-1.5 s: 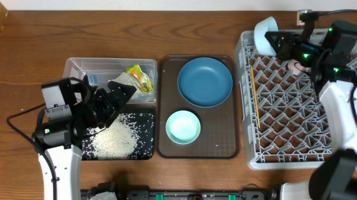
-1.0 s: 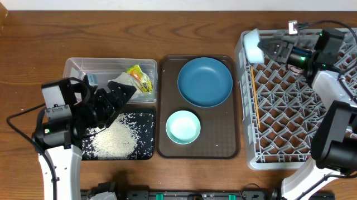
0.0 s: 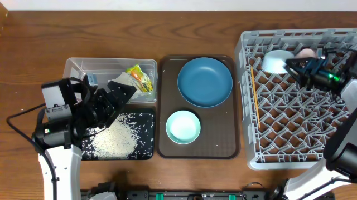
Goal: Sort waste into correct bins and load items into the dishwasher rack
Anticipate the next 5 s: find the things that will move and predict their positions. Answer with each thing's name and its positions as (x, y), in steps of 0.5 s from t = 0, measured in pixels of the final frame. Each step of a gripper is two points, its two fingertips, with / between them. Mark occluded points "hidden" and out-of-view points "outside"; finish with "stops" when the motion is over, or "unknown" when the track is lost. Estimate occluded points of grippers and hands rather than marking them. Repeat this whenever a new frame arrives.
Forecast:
mint green bowl: (183, 127) (183, 127) (183, 127) (183, 127) (183, 129) (200, 114) (264, 46) hidden hidden hidden hidden
robot's right gripper: (286, 61)/(286, 66) (307, 61)/(313, 67) (235, 75)/(245, 73) (194, 112)/(204, 107) (193, 125)/(196, 124) (200, 112)/(200, 112) (331, 44)/(331, 44) outside outside outside outside

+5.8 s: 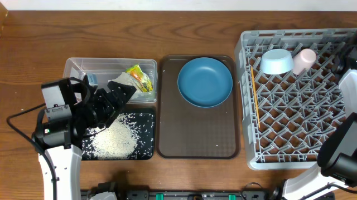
dark blue plate: (205, 82) (205, 82) (205, 82) (205, 82) (205, 82) (205, 82) (205, 82) (207, 84) (223, 84) (254, 89) (262, 94)
robot's right gripper: outside outside (352, 73)/outside (320, 64)/(344, 54) (268, 51)/(280, 48) (207, 75)/(216, 73) (184, 100)/(193, 95) (190, 100)/(190, 100) (200, 91)/(200, 91) (251, 93)/(251, 93) (263, 96)/(263, 96)

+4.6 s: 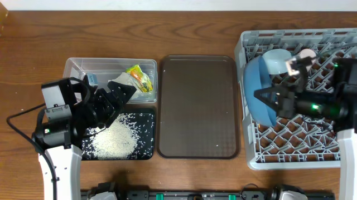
dark blue plate: (260, 91) (262, 94) (265, 94) (268, 94) (273, 93) (287, 89) (303, 95) (301, 102) (299, 106) (297, 115) (297, 117)
robot's right gripper: (255, 94)/(255, 94) (266, 97)/(266, 97) (275, 98)/(275, 98) (274, 100)/(274, 100) (273, 102)/(273, 102) (274, 105)/(274, 105) (296, 107)/(300, 109) (289, 106)/(301, 118) (289, 101)/(288, 111) (293, 96)/(297, 101) (309, 91)/(334, 98)

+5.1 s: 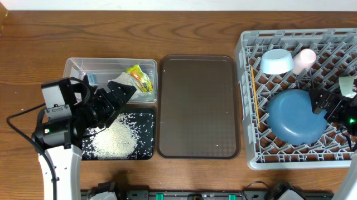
robot's right gripper: (311, 90)/(336, 97) (312, 91)/(337, 98) (310, 92)/(333, 100) (313, 100)/(342, 109) (264, 135)/(292, 136) (257, 146)/(284, 145) (260, 125)/(288, 119) (262, 111)/(300, 103) (252, 117)/(284, 111) (272, 111)/(304, 116) (277, 111)/(309, 117)

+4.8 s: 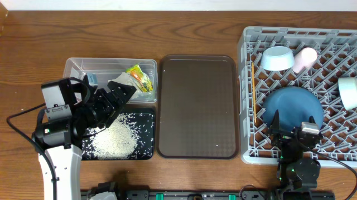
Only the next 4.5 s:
robot's left gripper: (123, 104)/(135, 88) (123, 104)/(135, 88) (123, 104)/(135, 88) (114, 109)/(129, 91) (116, 136)/(133, 122) (120, 111)/(140, 111) (106, 115)/(130, 112) (100, 113)/(130, 114) stops

